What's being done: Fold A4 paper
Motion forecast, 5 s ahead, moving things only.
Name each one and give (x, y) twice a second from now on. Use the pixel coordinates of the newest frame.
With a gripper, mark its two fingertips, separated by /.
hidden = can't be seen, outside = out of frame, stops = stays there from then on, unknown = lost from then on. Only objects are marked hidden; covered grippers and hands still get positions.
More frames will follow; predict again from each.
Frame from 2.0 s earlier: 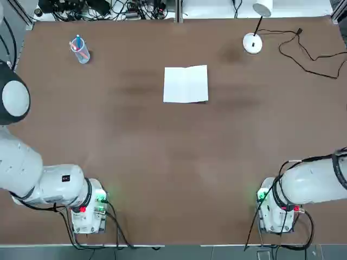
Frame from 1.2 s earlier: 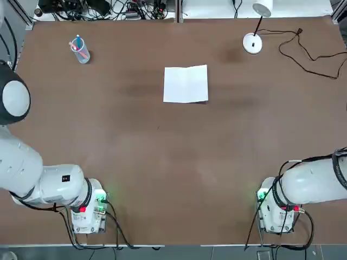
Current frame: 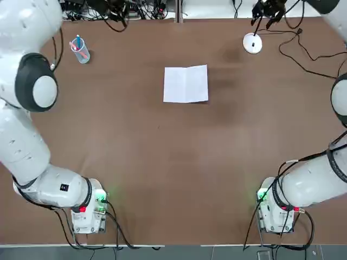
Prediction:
left gripper: (119, 22)/(125, 21) (145, 40)/(149, 39) (155, 50)/(158, 50) (159, 58)/(162, 57) (164, 66)/(166, 65) (166, 70)/(168, 69) stops
right gripper: (252, 25)/(267, 28) (241, 40)/(254, 45) (232, 57)/(241, 61) (228, 67)/(234, 69) (225, 77)/(227, 77) (219, 82)/(220, 83) (214, 83)/(216, 84) (210, 83)/(211, 85) stops

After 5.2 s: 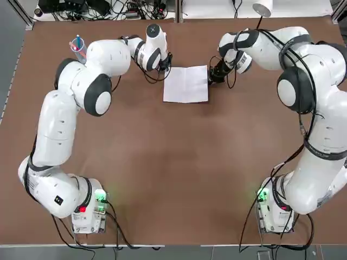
white A4 paper sheet: (186, 84) (186, 84) (186, 84) (185, 83) (185, 83) (185, 83) (183, 82) (180, 82) (178, 82) stops
right gripper: (208, 82)/(209, 85) (207, 80)/(208, 83) (206, 79)/(208, 81) (206, 77)/(207, 79) (205, 76)/(206, 78) (204, 76)/(205, 78) (201, 74)/(202, 76) (193, 72)/(195, 74) (190, 72)/(191, 74) (187, 74)/(189, 75) (185, 75)/(187, 77)

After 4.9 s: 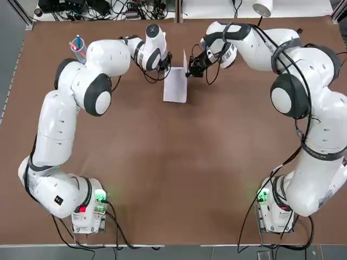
left gripper: (166, 70)/(168, 70) (166, 70)/(168, 70) (166, 70)/(168, 70) (164, 69)/(166, 69) (158, 63)/(160, 62) (155, 57)/(157, 57) (148, 51)/(150, 51) (140, 43)/(142, 42) (131, 34)/(133, 33) (123, 28)/(126, 27) (120, 26)/(123, 26)
right gripper: (185, 75)/(187, 77) (183, 76)/(185, 78) (180, 80)/(182, 82) (180, 82)/(181, 84) (179, 85)/(180, 87) (178, 87)/(180, 88) (179, 87)/(180, 88) (178, 87)/(180, 89) (179, 89)/(180, 91) (179, 91)/(181, 93) (180, 94)/(182, 96)

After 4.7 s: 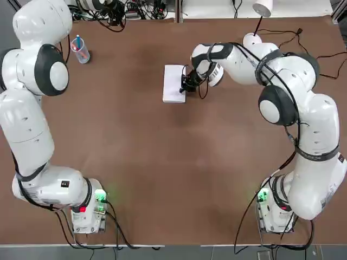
left gripper: (121, 27)/(124, 26) (119, 26)/(122, 25) (113, 25)/(116, 24) (95, 25)/(98, 25) (72, 22)/(76, 21) (56, 19)/(60, 18) (63, 20)/(67, 19) (71, 22)/(74, 21) (72, 22)/(76, 21) (70, 21)/(74, 20) (56, 19)/(60, 17)
right gripper: (179, 91)/(181, 93) (181, 96)/(183, 98) (180, 96)/(182, 98) (180, 91)/(182, 93) (180, 90)/(182, 92) (179, 89)/(181, 91) (180, 85)/(182, 87) (181, 81)/(183, 83) (181, 78)/(182, 79) (180, 74)/(182, 76) (181, 68)/(183, 70)

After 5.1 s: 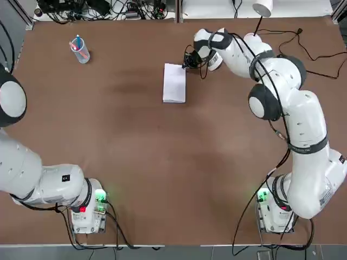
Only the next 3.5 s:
left gripper: (53, 18)/(57, 17) (47, 15)/(51, 14) (42, 14)/(47, 12) stops
right gripper: (182, 67)/(183, 68) (185, 65)/(188, 67) (195, 61)/(201, 63) (233, 51)/(244, 49) (269, 34)/(286, 34) (293, 19)/(312, 19) (298, 16)/(318, 16) (299, 9)/(319, 9)

